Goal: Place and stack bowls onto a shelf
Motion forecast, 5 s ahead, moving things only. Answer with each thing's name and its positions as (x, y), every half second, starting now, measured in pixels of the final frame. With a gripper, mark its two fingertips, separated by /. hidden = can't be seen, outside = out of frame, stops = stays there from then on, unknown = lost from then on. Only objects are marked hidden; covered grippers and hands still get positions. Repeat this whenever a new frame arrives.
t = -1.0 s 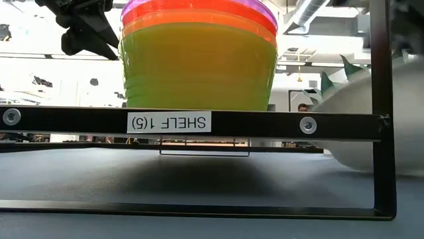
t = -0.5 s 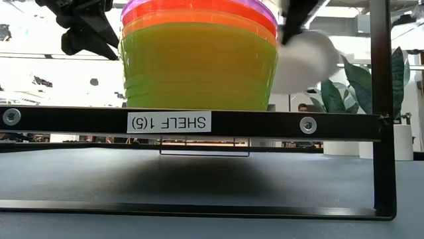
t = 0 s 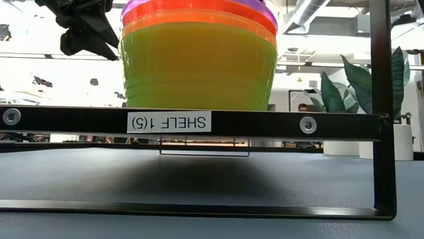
robot's left gripper: (115, 57)/(119, 47) (115, 57)/(118, 48) (115, 57)/(118, 48) (121, 52)/(125, 42) (121, 52)/(123, 43) outside outside outside outside (97, 27)/(84, 9) (95, 54)/(83, 38)
robot's right gripper: (217, 55)/(217, 55) (206, 94)/(206, 94) (204, 94)/(203, 95) (206, 3)/(206, 18) outside outside outside outside outside (354, 23)/(342, 43) (334, 64)/(330, 76)

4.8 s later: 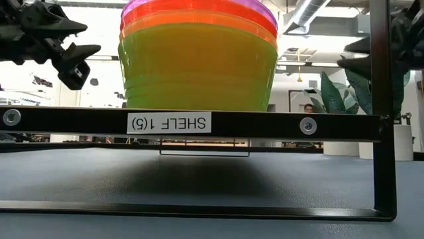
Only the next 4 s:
robot's left gripper: (96, 47)/(84, 29) (100, 59)/(89, 46) stops
robot's right gripper: (340, 54)/(334, 68) (332, 70)/(329, 81) stops

